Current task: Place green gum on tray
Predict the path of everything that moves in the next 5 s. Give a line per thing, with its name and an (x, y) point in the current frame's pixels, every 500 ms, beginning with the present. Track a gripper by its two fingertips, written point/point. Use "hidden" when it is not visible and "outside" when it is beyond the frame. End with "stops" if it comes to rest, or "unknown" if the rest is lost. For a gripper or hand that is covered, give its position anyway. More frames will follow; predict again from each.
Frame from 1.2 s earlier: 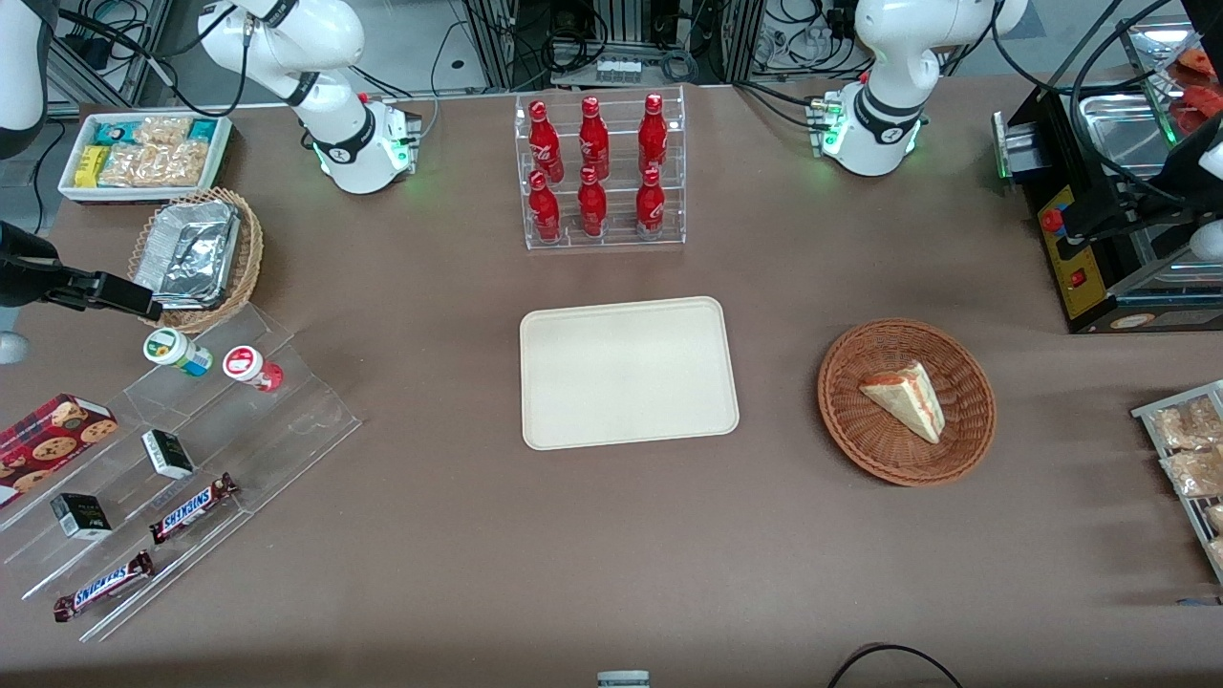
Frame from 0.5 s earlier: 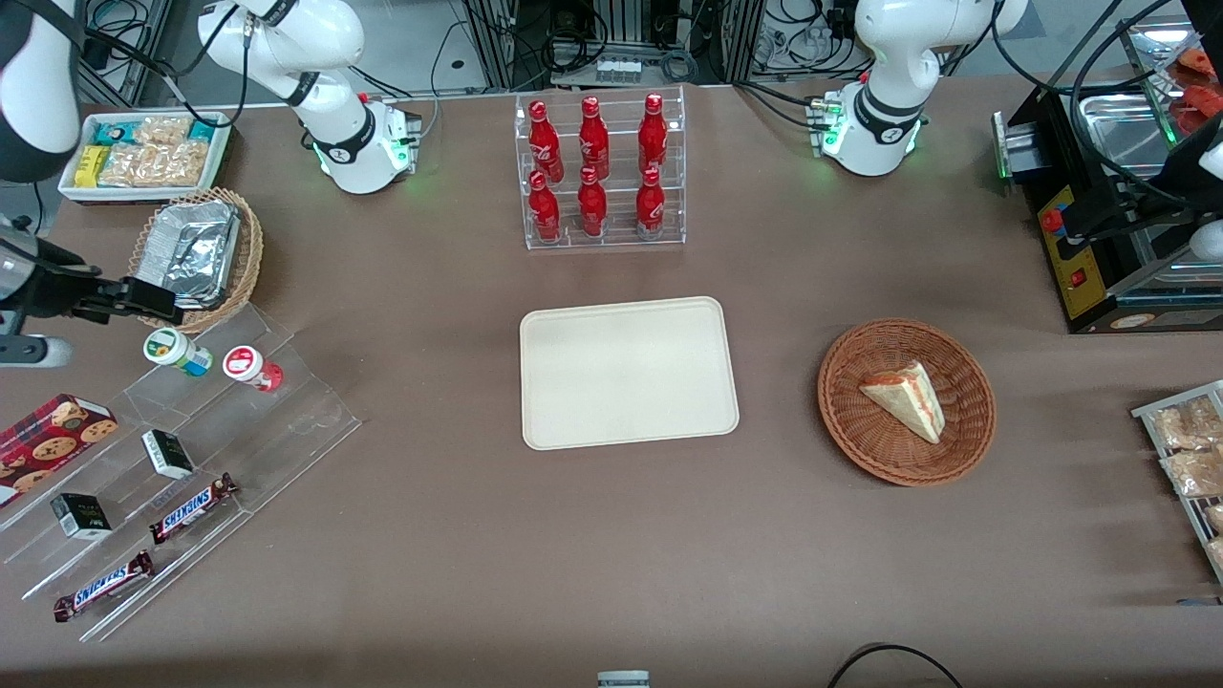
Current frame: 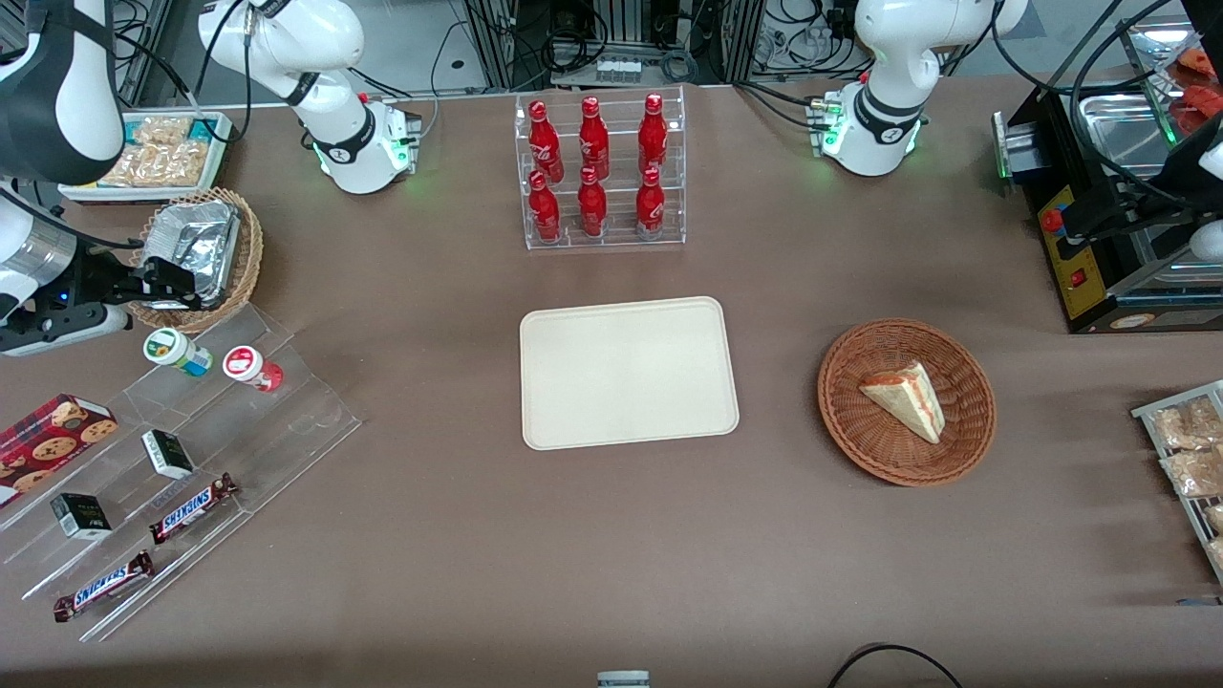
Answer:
green gum canister: (176, 352) (176, 352) (176, 352) (176, 352) (175, 352) (173, 352) (190, 351) (306, 345) (422, 339) hidden (625, 371)
gripper: (133, 324)/(196, 306) (120, 346)/(177, 311) (118, 364)/(173, 329) (138, 367)/(189, 333) (146, 364)/(194, 332) (153, 364)/(184, 342) (156, 357)/(190, 333) (250, 344)/(286, 323) (400, 335)/(437, 322) (536, 350)/(571, 344) (604, 361)/(636, 357)

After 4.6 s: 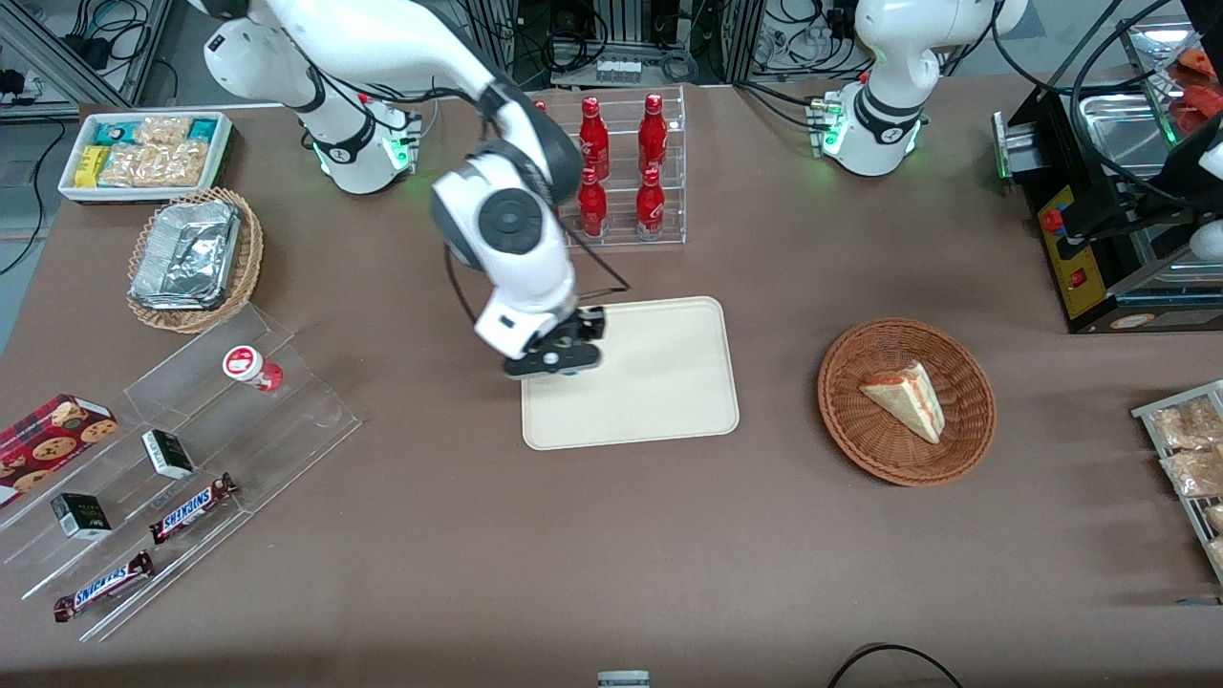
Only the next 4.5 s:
gripper: (551, 351)/(585, 346) (608, 364)/(639, 360) (611, 365)/(642, 361) (611, 365)/(641, 361) (605, 362)/(654, 357) (548, 365)/(605, 360) (368, 297)/(437, 296) (212, 277)/(285, 273) (109, 293)/(180, 288) (93, 292)/(163, 290)

